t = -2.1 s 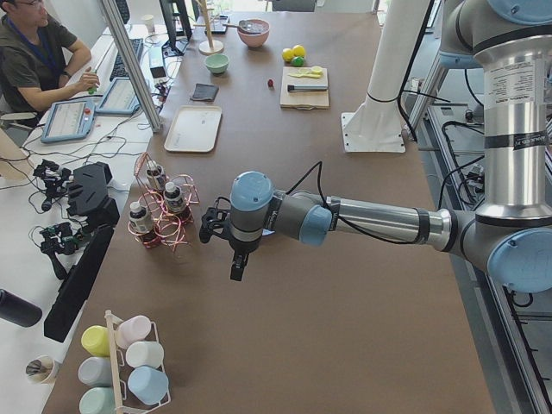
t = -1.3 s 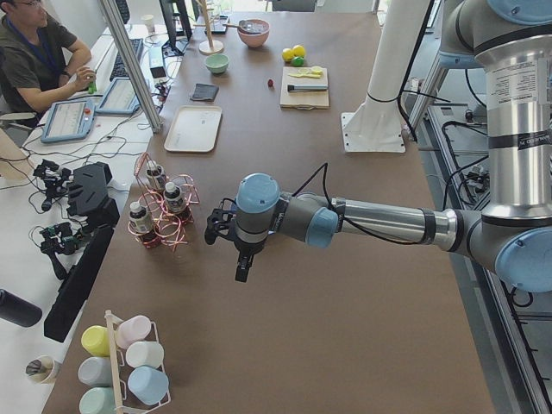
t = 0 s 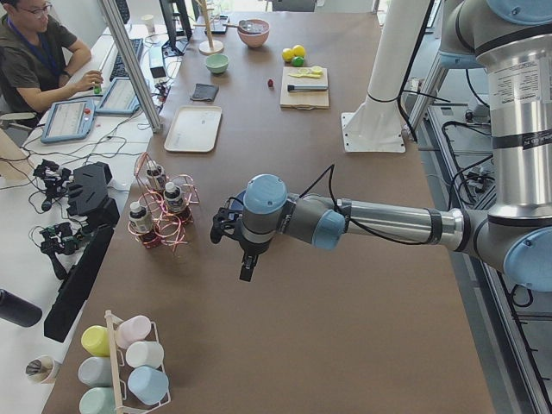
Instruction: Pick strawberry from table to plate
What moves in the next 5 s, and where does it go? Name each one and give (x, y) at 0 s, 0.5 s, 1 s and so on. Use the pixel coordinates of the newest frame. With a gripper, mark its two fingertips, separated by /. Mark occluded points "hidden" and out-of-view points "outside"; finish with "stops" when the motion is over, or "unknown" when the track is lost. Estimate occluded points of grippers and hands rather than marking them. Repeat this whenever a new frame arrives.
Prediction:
blue plate: (260, 211) (260, 211) (260, 211) (260, 211) (260, 211) (260, 211) (260, 211) (260, 211) (261, 194) (262, 168) (271, 140)
robot's left gripper: (246, 276)/(254, 248) (250, 282)/(258, 254) (252, 280)/(259, 252) (251, 258)/(255, 233) (255, 242)/(257, 218) (252, 247)/(255, 226) (254, 246)/(256, 228) (255, 241)/(256, 235) (255, 232)/(255, 231) (257, 200)/(257, 199) (269, 161)/(269, 160)

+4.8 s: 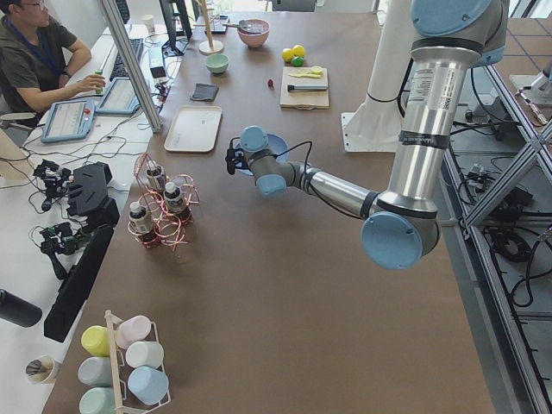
blue plate: (263, 154) (278, 127) stops
red strawberry: (271, 83) (271, 83) (271, 83) (271, 83) (271, 83) (271, 83) (271, 83) (271, 83) (271, 83) (273, 86) (277, 93)
robot's left gripper: (260, 178)/(260, 177) (277, 146)/(277, 145) (280, 142)/(280, 141) (278, 143)/(278, 142) (271, 150)/(270, 134) (262, 164)/(263, 146) (256, 176)/(258, 158) (255, 177)/(257, 159) (256, 177)/(258, 159) (258, 179)/(260, 160) (253, 199)/(257, 179)
robot's right gripper: (280, 6)/(279, 0) (275, 9)/(273, 3) (270, 13)/(268, 8) (268, 19)/(266, 15) (264, 36)/(264, 31) (267, 62)/(267, 53) (268, 80)/(268, 72) (270, 85)/(269, 78) (270, 85)/(270, 82) (269, 78)/(269, 75) (276, 96)/(277, 93)

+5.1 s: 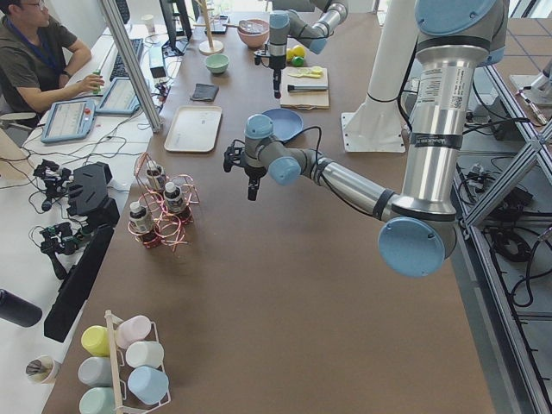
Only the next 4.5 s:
red strawberry: (278, 96) (281, 114) (283, 127) stops
robot's left gripper: (252, 201)/(256, 181) (248, 210)/(253, 190) (248, 211)/(254, 191) (248, 211)/(254, 191) (245, 213)/(251, 192) (242, 221)/(248, 199) (239, 236)/(246, 213) (236, 260)/(244, 235) (243, 280)/(250, 253) (245, 282)/(252, 255)
robot's right gripper: (277, 99)/(277, 96) (282, 123)/(282, 120) (282, 129)/(283, 126) (278, 125)/(280, 118) (267, 81)/(269, 73) (268, 41)/(268, 34) (274, 16)/(272, 9) (275, 11)/(273, 5) stops

